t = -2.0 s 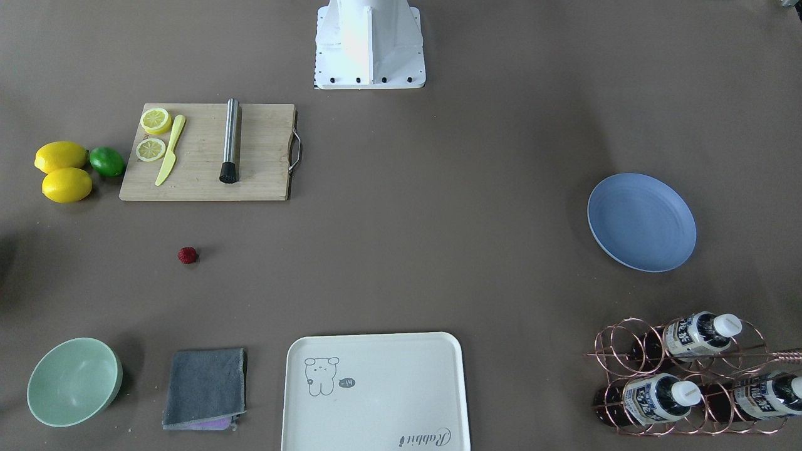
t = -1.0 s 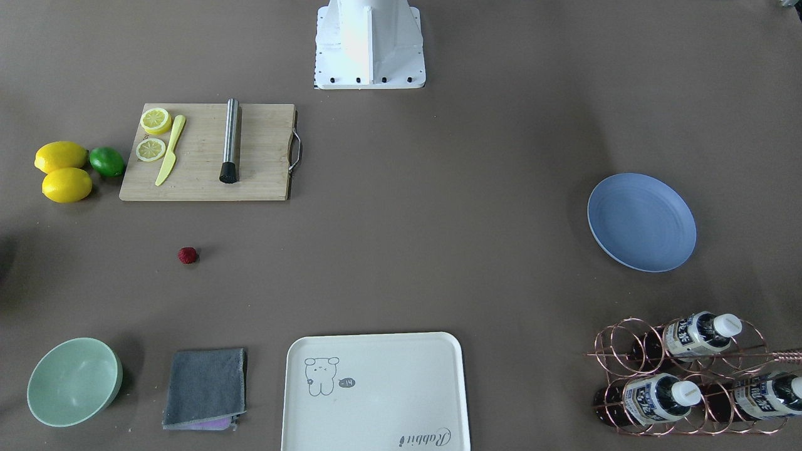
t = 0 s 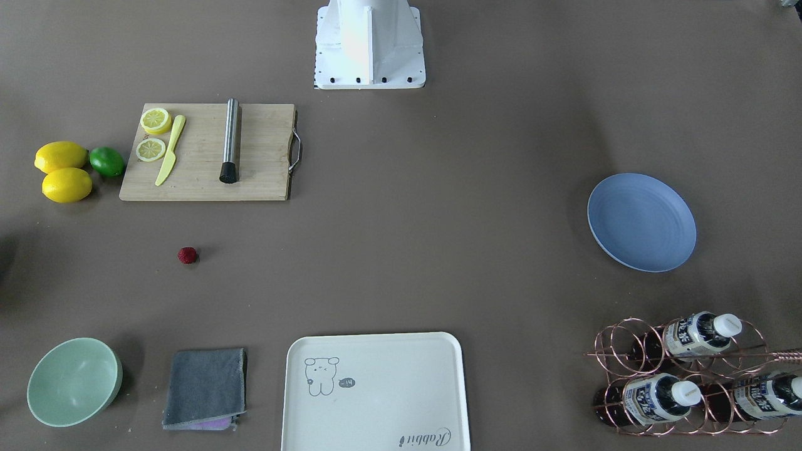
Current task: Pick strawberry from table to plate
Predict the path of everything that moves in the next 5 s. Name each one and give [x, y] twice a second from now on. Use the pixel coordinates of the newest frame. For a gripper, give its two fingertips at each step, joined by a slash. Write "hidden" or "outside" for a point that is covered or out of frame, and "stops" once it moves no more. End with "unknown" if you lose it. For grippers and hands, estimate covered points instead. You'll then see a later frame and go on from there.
blue plate: [642, 222] [642, 222] [642, 222] [642, 222] [639, 226] [636, 229] [633, 233] [618, 236] [596, 239] [516, 236] [436, 233]
robot's left gripper: outside outside outside [779, 236]/[736, 227] [720, 240]/[683, 233] [703, 240]/[684, 236] [692, 239]/[691, 239] [687, 243]/[686, 243] [660, 243]/[659, 243] [562, 233]/[561, 233] [482, 234]/[480, 234]
robot's right gripper: outside outside outside outside outside outside outside outside outside outside [40, 244]/outside

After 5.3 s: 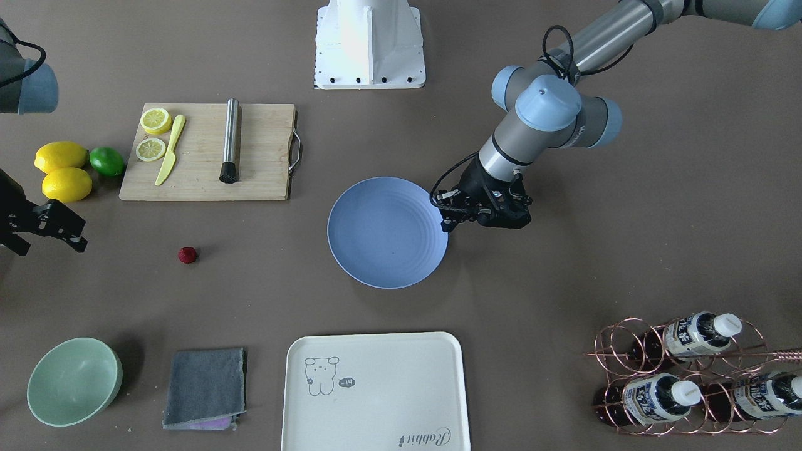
red strawberry: [188, 256] [188, 256] [188, 256] [188, 256] [188, 256] [188, 256] [188, 256] [188, 256] [196, 253] [209, 250] [222, 247]
robot's left gripper: [447, 231]/[446, 231] [435, 228]/[433, 228] [434, 226]/[432, 226] [452, 220]/[425, 217] [504, 221]/[462, 214] [516, 221]/[473, 213] [518, 221]/[475, 213] [518, 221]/[476, 213] [557, 229]/[514, 222] [740, 233]/[692, 226] outside
robot's right gripper: [79, 248]/[26, 251] [99, 248]/[46, 251] [104, 247]/[52, 250] [135, 248]/[84, 249] [177, 247]/[131, 244] [194, 245]/[153, 243] [202, 258]/[166, 258] [202, 259]/[170, 259] [199, 258]/[180, 258] [211, 254]/[195, 254] [260, 243]/[244, 243]

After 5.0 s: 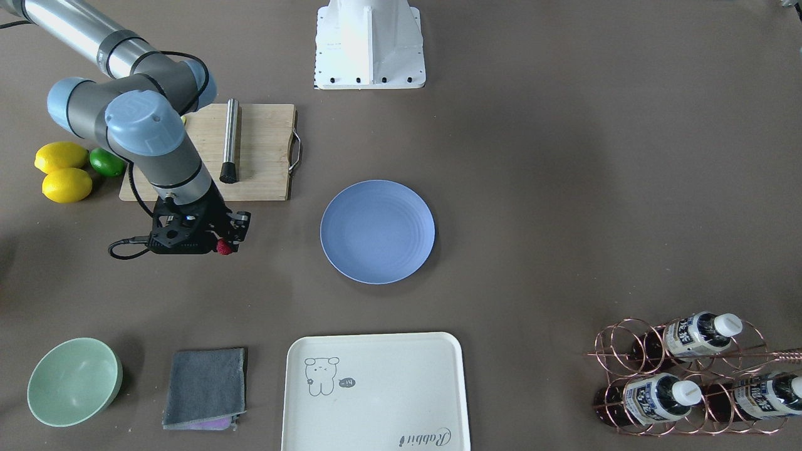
red strawberry: [223, 247] [330, 215] [352, 220] [366, 228] [372, 231] hidden hidden hidden [373, 232] stops
robot's right gripper: [266, 241]/[250, 241] [343, 216]/[328, 215] [380, 222]/[365, 220] [378, 234]/[363, 233] [381, 236]/[367, 235] [397, 234]/[362, 233] [383, 243]/[335, 242] [232, 269]/[173, 270] [32, 252]/outside outside outside

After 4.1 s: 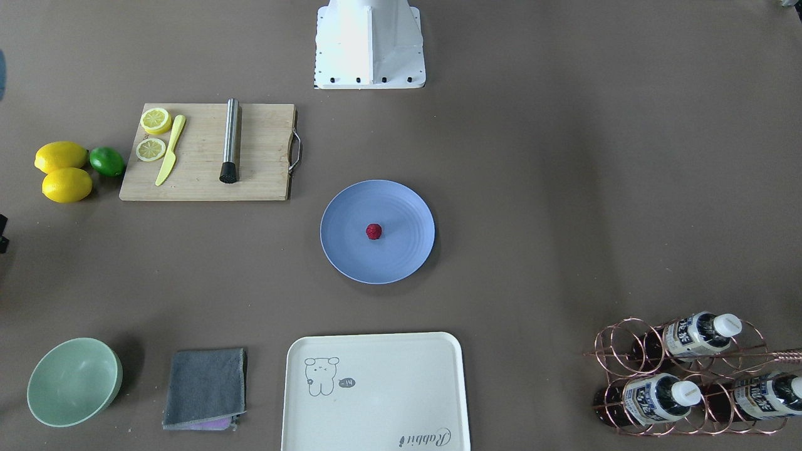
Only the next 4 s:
robot's right gripper: [3, 248]/outside outside outside outside outside outside stops

